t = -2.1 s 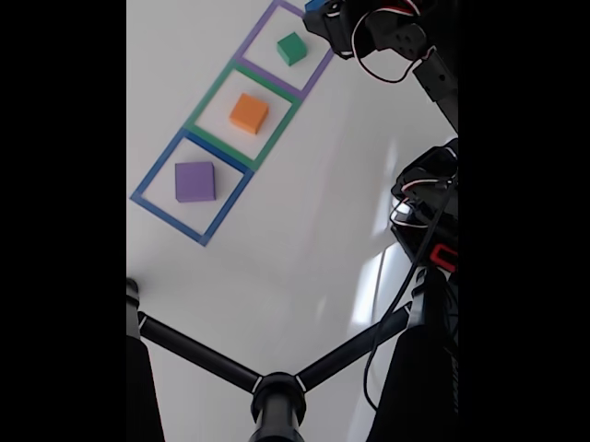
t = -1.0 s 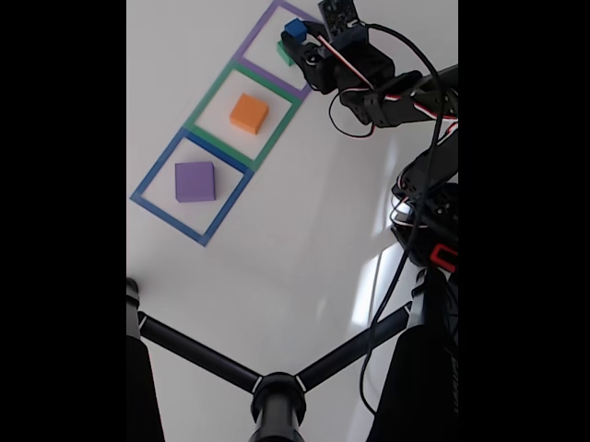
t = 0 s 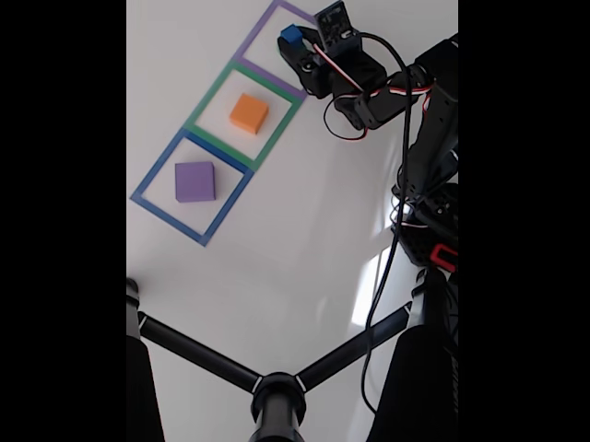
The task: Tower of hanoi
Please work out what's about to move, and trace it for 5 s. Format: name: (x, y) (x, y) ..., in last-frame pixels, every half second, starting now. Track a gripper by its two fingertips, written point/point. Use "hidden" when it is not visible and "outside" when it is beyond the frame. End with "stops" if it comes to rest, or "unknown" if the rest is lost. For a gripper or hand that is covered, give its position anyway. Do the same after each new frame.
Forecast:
black robot gripper: (278, 39)/(299, 27) (277, 42)/(298, 30) (267, 52)/(299, 32) (261, 42)/(295, 19) (264, 34)/(295, 7) (291, 56)/(312, 11) (292, 82)/(319, 25) (246, 121)/(278, 67) (230, 133)/(264, 76) (229, 136)/(262, 81) (229, 138)/(259, 88)

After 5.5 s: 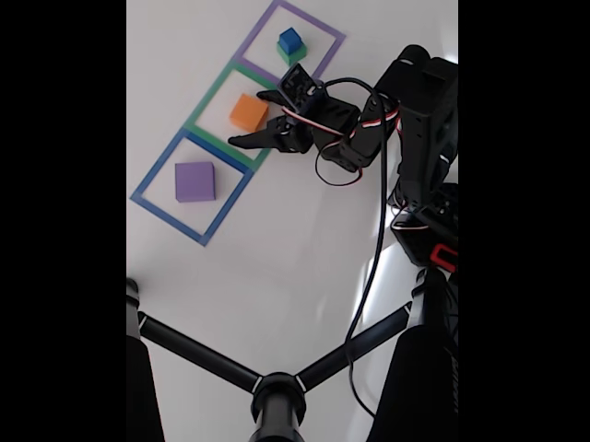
orange cube: (249, 113) (250, 112) (247, 111) (248, 101) (271, 108) (259, 131) (221, 162) (183, 192) (178, 186) (184, 180) (188, 176)
black robot gripper: (229, 141)/(257, 94) (232, 127)/(255, 95) (230, 125)/(252, 96) (231, 116)/(255, 83) (255, 130)/(277, 83) (246, 155)/(263, 104) (209, 184)/(222, 137) (173, 214)/(181, 170) (167, 205)/(174, 166) (172, 198)/(182, 159) (176, 193)/(186, 155)

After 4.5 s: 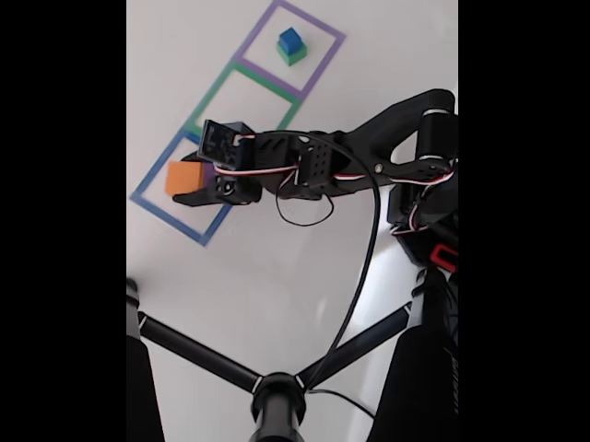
black robot gripper: (172, 198)/(182, 159) (176, 193)/(186, 155) (181, 194)/(191, 157) (183, 197)/(192, 159) (179, 197)/(188, 157) (184, 194)/(193, 151) (206, 158)/(216, 127) (254, 106)/(266, 82) (305, 58)/(318, 40) (312, 42)/(335, 22) (284, 52)/(323, 22)

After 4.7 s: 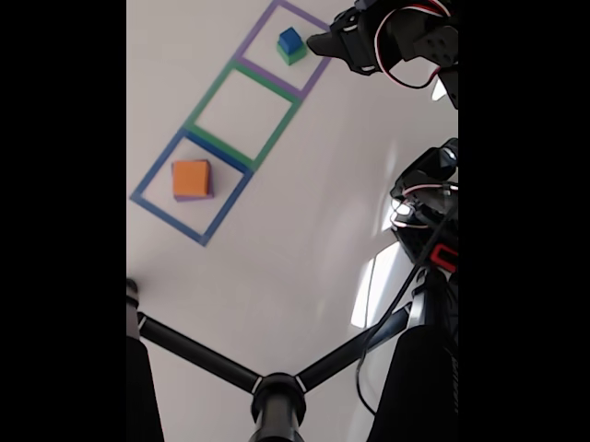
small blue cube: (290, 41) (290, 41) (290, 41) (290, 41) (290, 41) (290, 41) (290, 41) (291, 40) (282, 42) (289, 43) (282, 57)
black robot gripper: (307, 41)/(336, 18) (268, 59)/(314, 25) (258, 58)/(306, 22) (258, 57)/(303, 25) (258, 57)/(300, 28) (258, 56)/(297, 30) (271, 45)/(296, 29) (277, 42)/(296, 29) (268, 46)/(289, 31) (276, 54)/(297, 32) (269, 70)/(290, 45)

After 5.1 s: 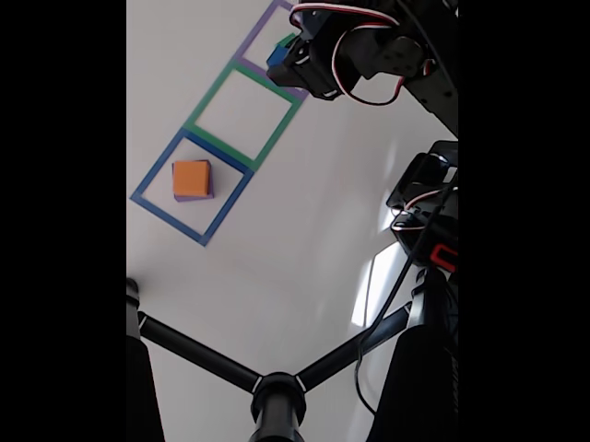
small blue cube: (280, 60) (253, 88) (248, 99) (253, 99) (247, 111) (249, 115) (246, 118) stops
black robot gripper: (267, 73)/(289, 48) (241, 96)/(259, 75) (236, 107)/(253, 87) (241, 106)/(257, 87) (236, 118)/(252, 99) (238, 122)/(253, 103) (230, 125)/(250, 97) (250, 100)/(267, 78) (295, 52)/(308, 38) (337, 22)/(351, 9) (313, 35)/(345, 13)

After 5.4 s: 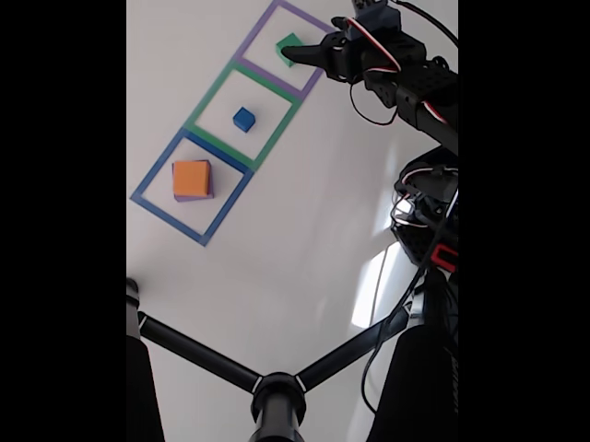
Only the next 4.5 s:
green cube: (291, 49) (291, 49) (291, 49) (291, 49) (291, 49) (292, 47) (291, 42) (282, 43) (273, 73) (261, 98)
black robot gripper: (281, 52)/(332, 20) (270, 61)/(317, 29) (266, 65)/(312, 34) (265, 67)/(307, 39) (271, 63)/(307, 41) (277, 57)/(306, 41) (280, 51)/(304, 37) (272, 55)/(297, 33) (264, 90)/(287, 56) (254, 116)/(273, 77)

